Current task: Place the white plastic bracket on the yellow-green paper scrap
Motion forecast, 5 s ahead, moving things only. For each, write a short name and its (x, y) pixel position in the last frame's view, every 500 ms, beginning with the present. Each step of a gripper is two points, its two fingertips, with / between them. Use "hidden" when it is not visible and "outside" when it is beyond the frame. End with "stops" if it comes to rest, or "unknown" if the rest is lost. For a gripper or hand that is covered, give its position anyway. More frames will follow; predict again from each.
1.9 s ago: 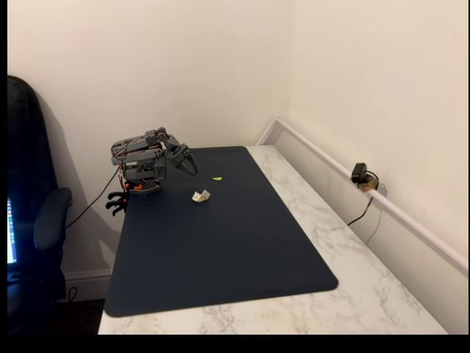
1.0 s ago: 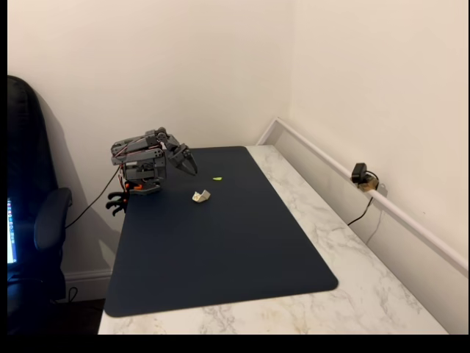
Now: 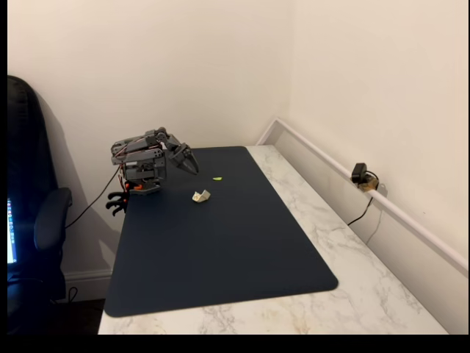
white plastic bracket: (201, 196) (201, 196) (201, 196) (201, 196) (201, 196) (201, 196) (201, 196) (201, 196) (190, 203) stops
grey robot gripper: (196, 174)/(198, 172) (199, 168)/(202, 166) (202, 162)/(205, 161) (197, 168)/(202, 167) (191, 178)/(206, 176) (186, 188)/(209, 184) (186, 195)/(211, 192) (189, 198)/(212, 196) (189, 199)/(198, 198) (186, 193)/(199, 191) (186, 194)/(200, 192)

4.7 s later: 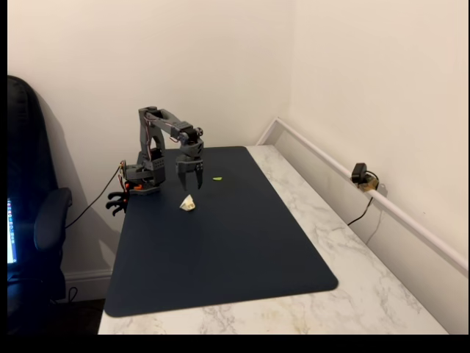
white plastic bracket: (188, 204) (188, 204) (188, 204) (187, 204) (191, 203) (196, 202) (198, 201) (200, 201) (202, 200) (206, 194) (211, 188)
grey robot gripper: (185, 191)/(200, 189) (186, 195)/(200, 193) (188, 199)/(201, 198) (188, 201)/(195, 200) (194, 200)/(198, 200) (194, 194)/(206, 193) (194, 193)/(210, 192) (195, 198)/(211, 195) (196, 203)/(213, 198) (200, 199)/(215, 194) (205, 193)/(217, 189)

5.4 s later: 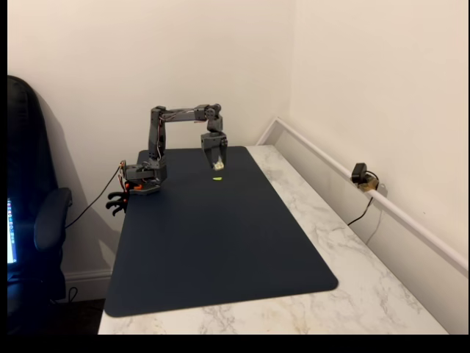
white plastic bracket: (218, 164) (216, 162) (218, 166) (218, 172) (217, 175) stops
grey robot gripper: (213, 169)/(224, 165) (211, 167)/(220, 163) (214, 172)/(223, 167) (214, 176)/(223, 172) (212, 177)/(220, 173) (209, 171)/(215, 168) (205, 166)/(209, 164) (198, 167)/(200, 165) (193, 172)/(195, 170) stops

